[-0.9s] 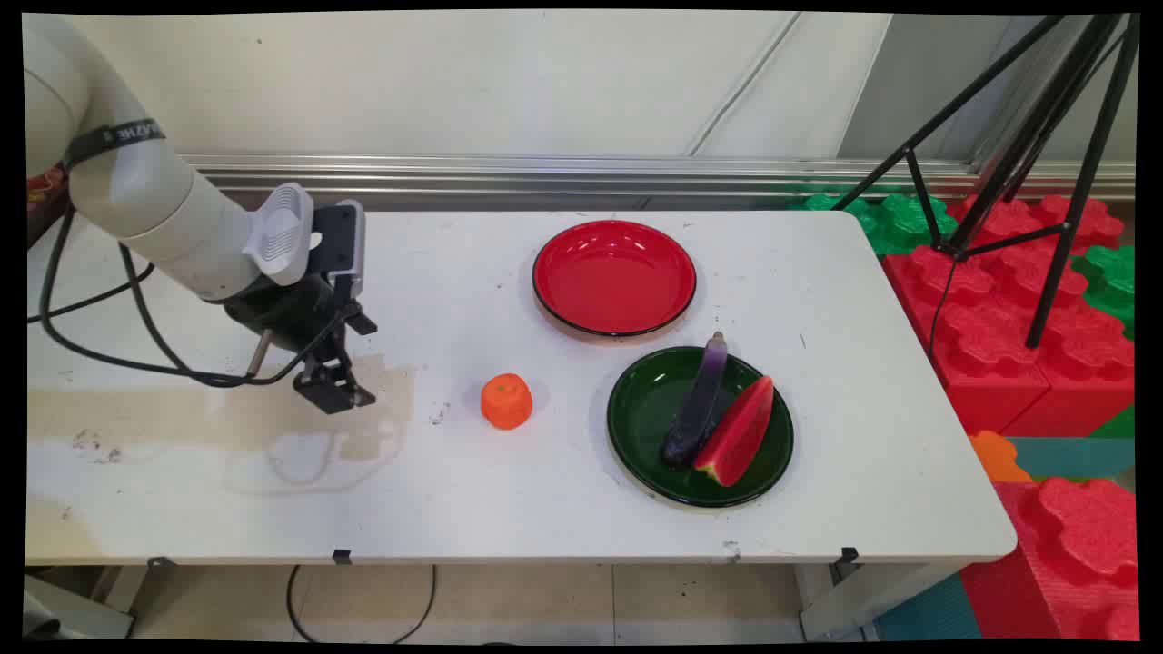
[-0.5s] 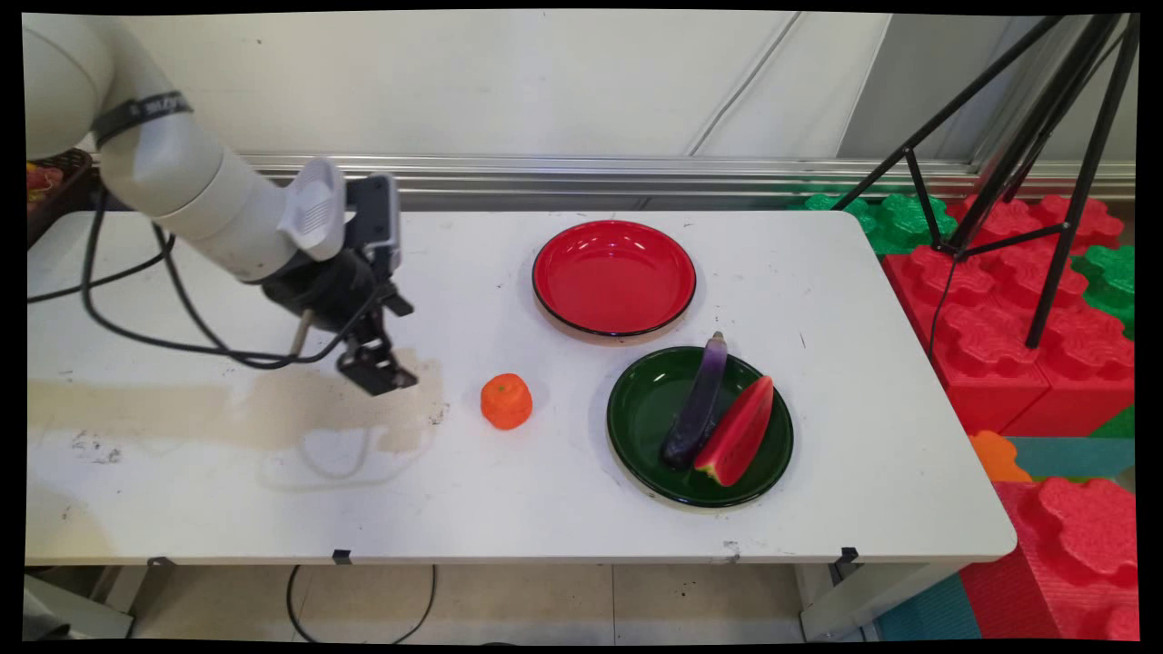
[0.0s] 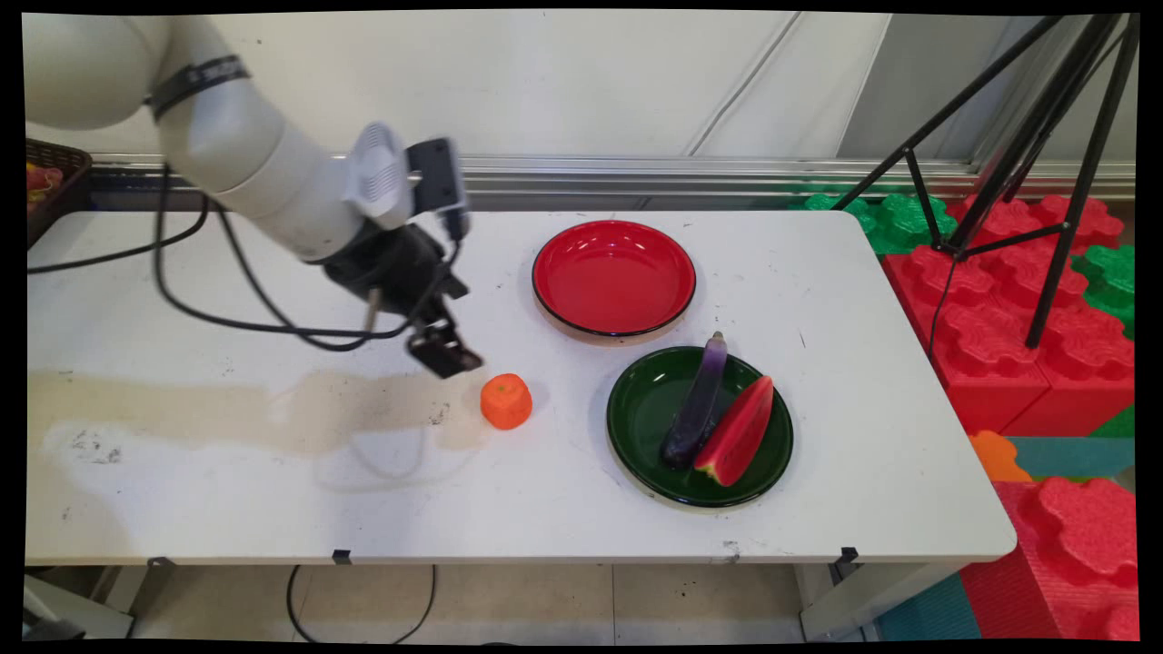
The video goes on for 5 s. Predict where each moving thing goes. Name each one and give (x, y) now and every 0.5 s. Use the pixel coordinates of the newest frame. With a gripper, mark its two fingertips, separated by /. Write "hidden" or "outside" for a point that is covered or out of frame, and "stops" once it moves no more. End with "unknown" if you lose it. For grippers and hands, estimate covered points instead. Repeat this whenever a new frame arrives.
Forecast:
purple eggplant: (696, 403) (696, 403) (696, 403) (696, 403) (696, 403) (696, 403) (695, 403) (689, 403) (680, 381) (660, 326) (612, 267)
black robot gripper: (478, 363)/(465, 291) (563, 355)/(538, 289) (624, 359)/(590, 296) (683, 363)/(640, 305) (723, 376)/(674, 323) (744, 386)/(689, 339) (748, 392)/(695, 354) (730, 386)/(704, 366) (720, 363)/(697, 343) (702, 308)/(679, 289) (656, 249)/(635, 231)

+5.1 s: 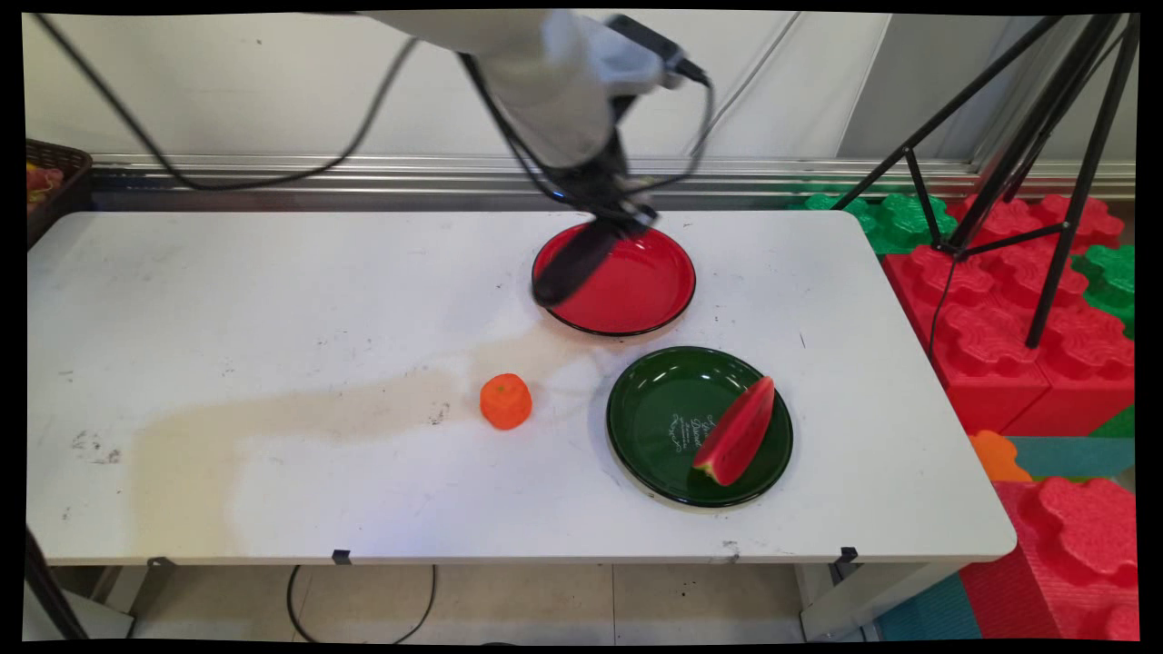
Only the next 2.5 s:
purple eggplant: (587, 251) (503, 243) (445, 256) (442, 272) (440, 288) (438, 298)
black robot gripper: (632, 233)/(612, 214) (545, 225)/(528, 204) (487, 240)/(469, 220) (482, 256)/(463, 237) (476, 272)/(458, 254) (472, 283)/(454, 265)

